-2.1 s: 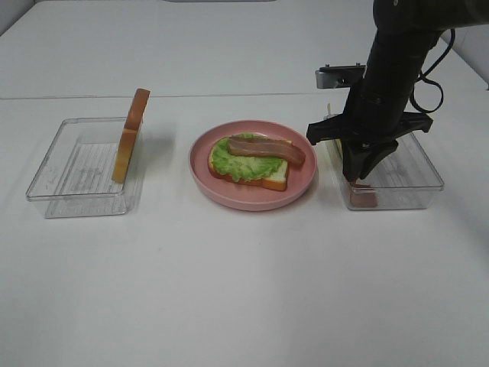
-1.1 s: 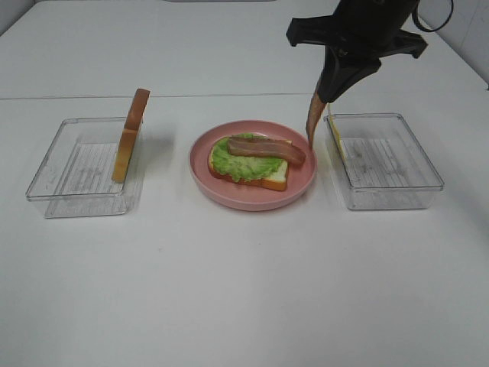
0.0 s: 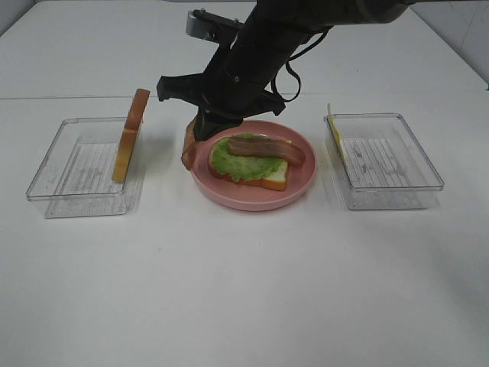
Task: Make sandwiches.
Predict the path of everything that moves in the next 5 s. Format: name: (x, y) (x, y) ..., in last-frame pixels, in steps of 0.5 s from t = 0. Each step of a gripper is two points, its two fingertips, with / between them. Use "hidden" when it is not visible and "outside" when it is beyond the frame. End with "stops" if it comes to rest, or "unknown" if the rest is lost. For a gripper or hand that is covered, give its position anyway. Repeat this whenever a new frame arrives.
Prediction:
bacon strip: (191, 143) (226, 154) (240, 154) (246, 157) (253, 161) stops
right gripper: (196, 139)/(202, 141) (245, 151)/(250, 151) (262, 150)/(267, 150) (259, 117)/(295, 102) (255, 83)/(323, 54) (328, 40)/(400, 28) (309, 84)/(374, 76) (299, 129)/(359, 120) (308, 134)/(352, 128) (320, 134)/(347, 130) (333, 134)/(341, 133)

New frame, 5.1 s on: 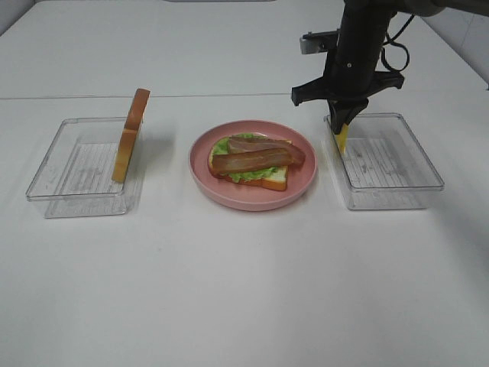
yellow cheese slice: (341, 136) (317, 83) (257, 80) (223, 105) (233, 148) (248, 147) (252, 151) (254, 154) stops
right gripper: (335, 134)/(340, 133) (316, 77)/(321, 76) (255, 67)/(260, 68) (222, 95)/(226, 95) (232, 143)/(237, 143) (256, 146)/(261, 145) (256, 98)/(298, 86) (279, 58)/(351, 37) (369, 83)/(460, 67) outside outside

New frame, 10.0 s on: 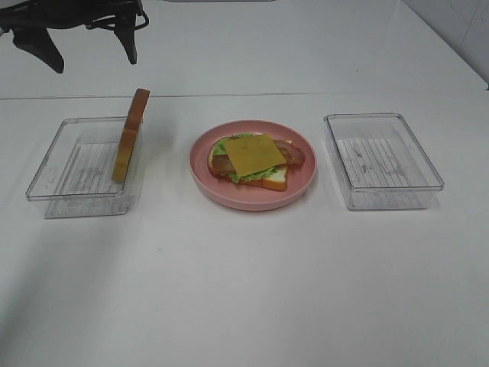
white bread slice: (131, 135) (131, 135) (129, 135) (126, 135) (121, 130) (115, 108) (152, 88) (219, 76) (262, 106) (267, 127) (263, 134)
left gripper: (60, 73)/(134, 63) (84, 102)/(152, 93) (103, 118)/(159, 111) (113, 116)/(149, 112) (111, 108)/(135, 107) (101, 80)/(125, 83) (136, 58)/(161, 60) (199, 47)/(225, 46) (241, 80)/(266, 76) (247, 101)/(270, 98) (236, 114)/(273, 105)

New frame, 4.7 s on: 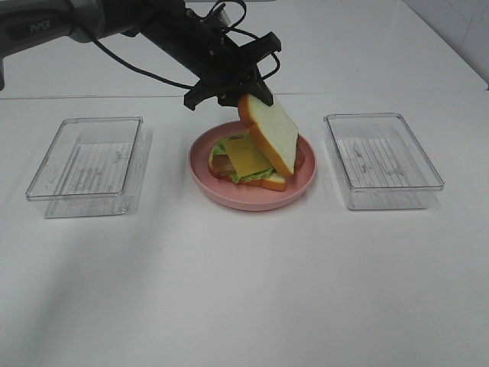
white bread slice: (269, 133) (259, 134) (250, 142) (247, 147) stops
left gripper: (249, 108)/(271, 105) (228, 117)/(275, 105) (209, 133)/(267, 122) (191, 119)/(252, 109) (134, 95)/(196, 86) (50, 66)/(113, 56) (0, 54)/(22, 43) outside outside outside outside

